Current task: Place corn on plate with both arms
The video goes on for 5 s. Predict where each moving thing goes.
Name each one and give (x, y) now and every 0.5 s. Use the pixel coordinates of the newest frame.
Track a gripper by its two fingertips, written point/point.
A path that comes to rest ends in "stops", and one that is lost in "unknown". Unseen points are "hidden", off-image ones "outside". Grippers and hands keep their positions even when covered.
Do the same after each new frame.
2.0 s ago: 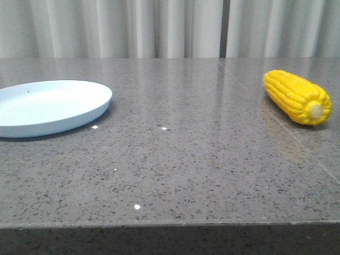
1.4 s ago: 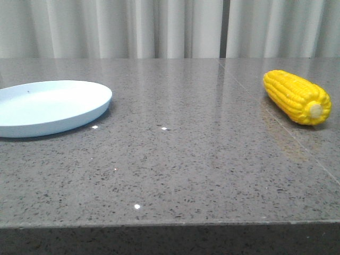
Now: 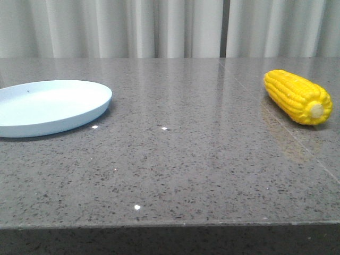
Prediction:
light blue plate: (39, 108) (39, 108) (39, 108) (39, 108) (47, 109) (83, 107) (133, 102) (153, 102) (153, 106) (154, 108) (154, 108)
robot's left gripper: outside outside outside outside outside/(4, 107) (6, 85)/(7, 85) (93, 68)/(94, 68) (83, 70)/(100, 67) outside outside outside

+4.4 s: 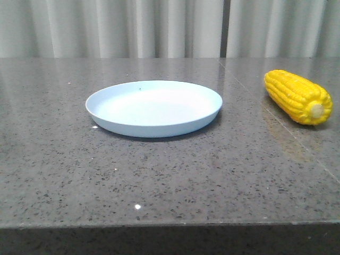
yellow corn cob: (297, 97) (297, 97) (297, 97) (297, 93) (297, 84) (297, 75) (233, 68) (183, 70) (170, 84) (157, 97) (156, 97)
robot's right gripper: outside outside outside (309, 32)/outside (275, 90)/(311, 100) (277, 83)/(303, 91) (209, 30)/(237, 37) (163, 75)/(192, 81) (153, 83)/(192, 93) (191, 19)/(215, 26) (285, 5)/(285, 5)

